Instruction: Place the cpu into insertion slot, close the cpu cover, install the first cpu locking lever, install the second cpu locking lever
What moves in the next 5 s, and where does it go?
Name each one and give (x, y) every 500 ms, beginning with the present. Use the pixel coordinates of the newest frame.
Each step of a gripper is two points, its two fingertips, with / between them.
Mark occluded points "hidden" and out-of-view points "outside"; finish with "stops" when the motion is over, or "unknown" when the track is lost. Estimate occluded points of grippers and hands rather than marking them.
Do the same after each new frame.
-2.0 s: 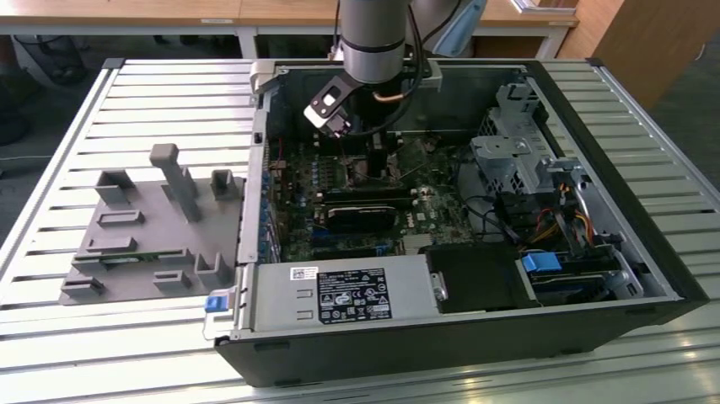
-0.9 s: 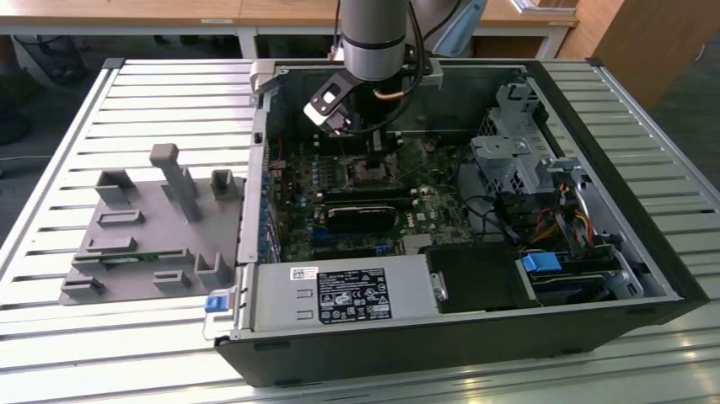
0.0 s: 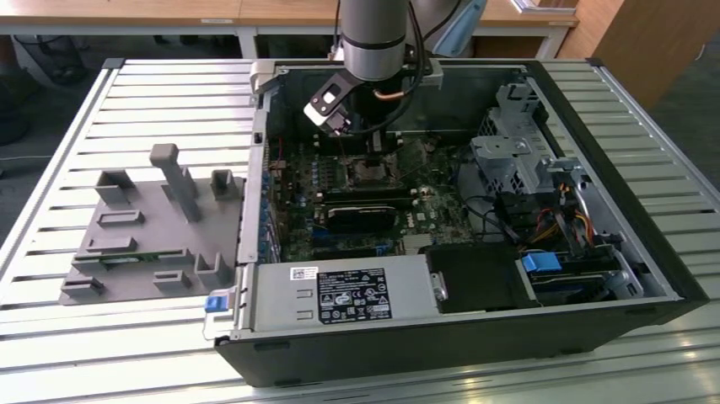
gripper: (373, 168)/(373, 167) (373, 167)/(373, 167) (373, 166)/(373, 166) (374, 165)/(374, 165) (374, 165)/(374, 165) (374, 164)/(374, 163) (374, 163)/(374, 163) (374, 161)/(374, 161) (374, 158)/(374, 158) (375, 154)/(375, 154) (375, 150)/(375, 150)

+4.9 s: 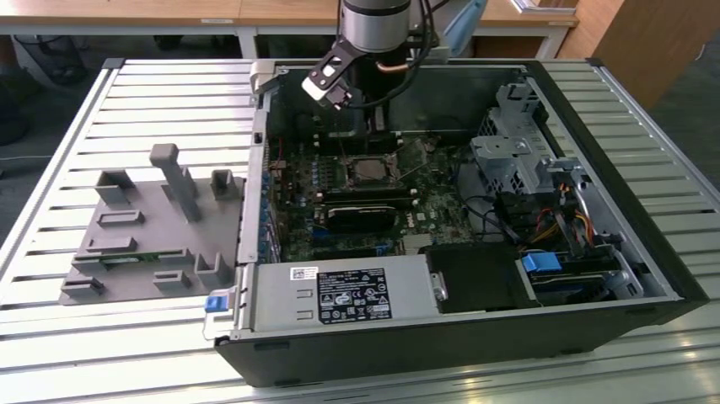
gripper: (375, 151)/(375, 151) (375, 150)/(375, 149) (376, 152)/(376, 152) (381, 154)/(381, 154) (389, 152)/(389, 152) (390, 148)/(390, 148) (399, 148)/(399, 148) (404, 147)/(404, 146) (408, 146)/(408, 146) (418, 146)/(418, 145) (424, 146)/(424, 146)

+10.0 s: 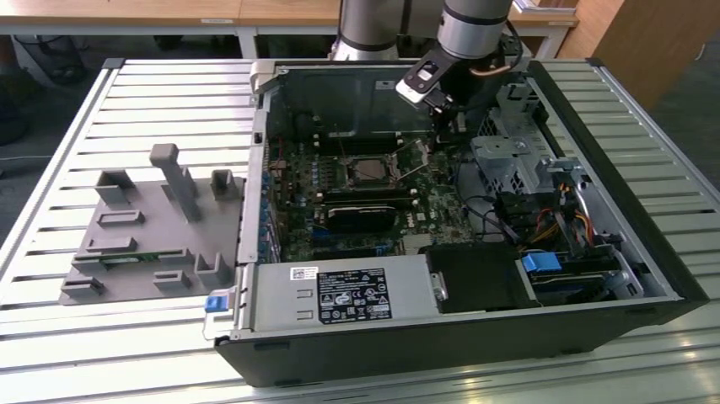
metal cpu cover: (408, 160) (407, 160) (405, 159) (404, 158) (402, 157) (400, 156) (397, 156) (394, 155) (393, 155) (391, 155) (387, 156)
gripper: (437, 152)/(437, 152) (431, 152)/(431, 152) (426, 153)/(426, 152) (422, 153)/(422, 153) (419, 153)/(419, 153) (416, 153)/(416, 153) (412, 154)/(412, 153) (407, 154)/(407, 154) (404, 154)/(404, 154) stops

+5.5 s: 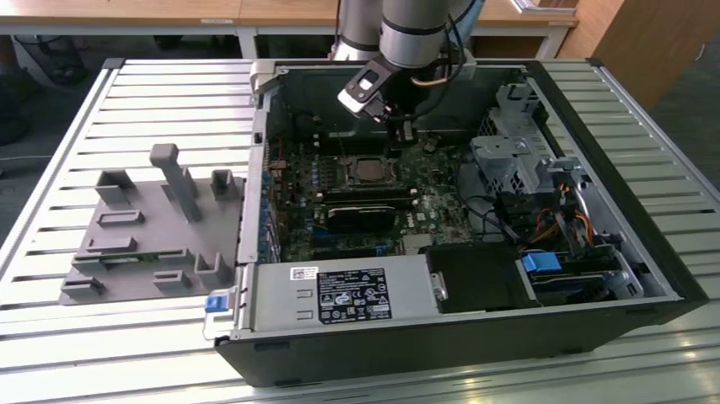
metal cpu cover: (382, 157) (379, 161) (375, 165) (371, 168) stops
gripper: (393, 159)/(393, 159) (387, 161)/(387, 161) (383, 161)/(383, 161) (379, 161)/(379, 161) stops

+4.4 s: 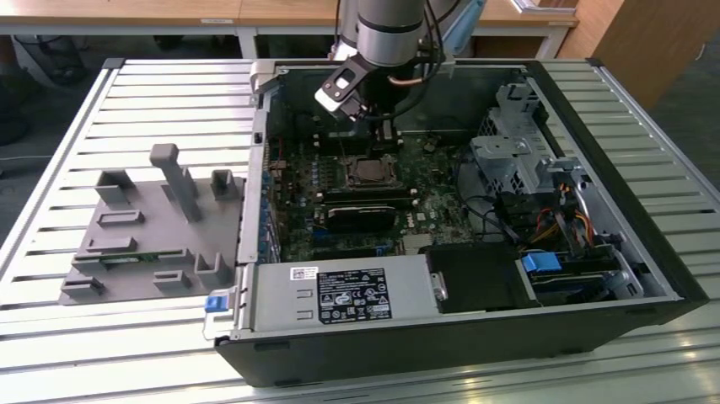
gripper: (376, 159)/(376, 159) (376, 158)/(376, 158) (376, 157)/(376, 157) (377, 154)/(377, 154) (378, 150)/(378, 150) (378, 147)/(378, 147) stops

